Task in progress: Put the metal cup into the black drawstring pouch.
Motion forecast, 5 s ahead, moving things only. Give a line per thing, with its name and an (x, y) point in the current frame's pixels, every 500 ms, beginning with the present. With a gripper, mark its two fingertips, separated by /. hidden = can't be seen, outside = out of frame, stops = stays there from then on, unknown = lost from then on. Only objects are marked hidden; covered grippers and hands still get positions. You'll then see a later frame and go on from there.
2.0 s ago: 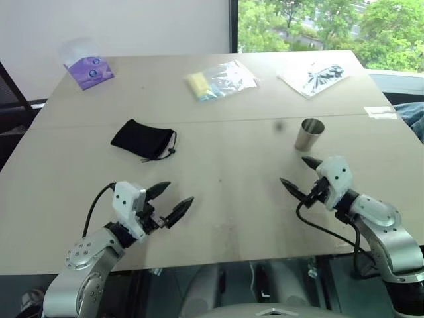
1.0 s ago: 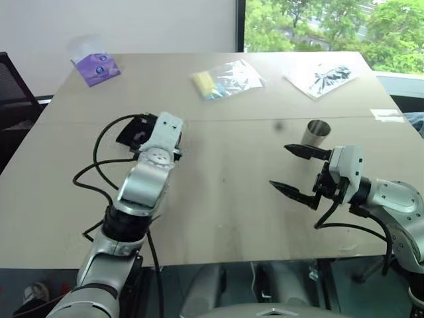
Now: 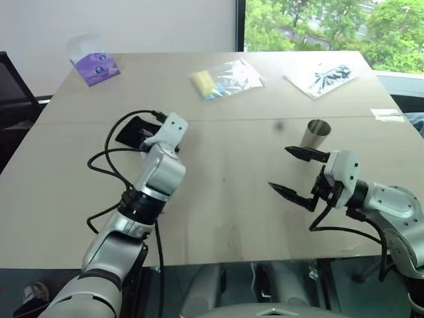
black drawstring pouch: (147, 136) (152, 134) (158, 132) (164, 131) (182, 136) (219, 143) (225, 146) (220, 146) (223, 145) (219, 134) (214, 123)
metal cup: (315, 136) (315, 136) (315, 136) (315, 136) (314, 136) (282, 140) (251, 152) (246, 159) hidden hidden hidden
left gripper: (156, 138)/(163, 141) (161, 136)/(167, 139) (166, 134)/(171, 137) (172, 133)/(177, 135) (189, 134)/(195, 136) (229, 140)/(231, 144) (236, 144)/(237, 148) (231, 150)/(233, 154) (245, 146)/(246, 150) (243, 138)/(244, 142) (240, 131)/(241, 135)
right gripper: (268, 182)/(284, 148) (278, 170)/(294, 141) (288, 157)/(304, 133) (299, 148)/(313, 129) (308, 142)/(318, 129) (279, 140)/(290, 134) (251, 150)/(260, 146) (240, 164)/(251, 156) (227, 162)/(237, 152) (222, 150)/(231, 141) (217, 139)/(226, 130)

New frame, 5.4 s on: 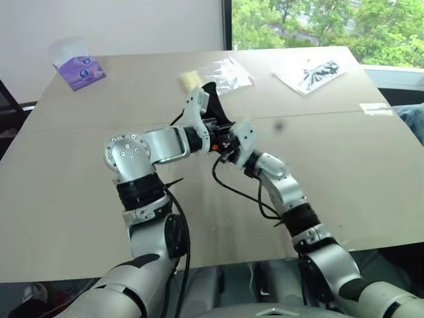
black drawstring pouch: (211, 114) (209, 127) (207, 131) (205, 123) (203, 115) (217, 124) (235, 135) (247, 146) (247, 148) (250, 140) (270, 134)
metal cup: hidden hidden (211, 131) (207, 123) (204, 116) hidden hidden hidden hidden hidden hidden
left gripper: (238, 125)/(239, 129) (218, 125)/(220, 130) (199, 117)/(201, 122) (197, 107)/(198, 112) (195, 97)/(196, 101) (207, 100)/(214, 107) (223, 105)/(235, 115) (251, 108)/(267, 121) (272, 114)/(276, 119) (270, 128)/(273, 132) (277, 105)/(289, 115)
right gripper: (213, 130)/(222, 122) (220, 140)/(236, 121) (234, 147)/(251, 121) (223, 139)/(238, 120) (212, 131)/(225, 119) (232, 117)/(240, 109) (256, 102)/(262, 96) (266, 100)/(269, 95) (268, 101)/(272, 97) (304, 87)/(308, 83) (319, 77)/(323, 72)

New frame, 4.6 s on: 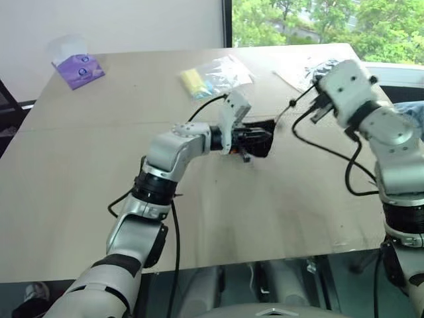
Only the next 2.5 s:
black drawstring pouch: (250, 138) (274, 133) (272, 137) (271, 140) (249, 145) (247, 148)
left gripper: (269, 132)/(272, 135) (280, 98)/(293, 110) (285, 114)/(295, 122) (291, 130)/(296, 135) (261, 158)/(265, 160) (211, 146)/(223, 155)
right gripper: (313, 83)/(317, 79) (320, 75)/(324, 70) (339, 83)/(342, 77) (358, 91)/(361, 84) (333, 140)/(337, 134) (315, 178)/(335, 161)

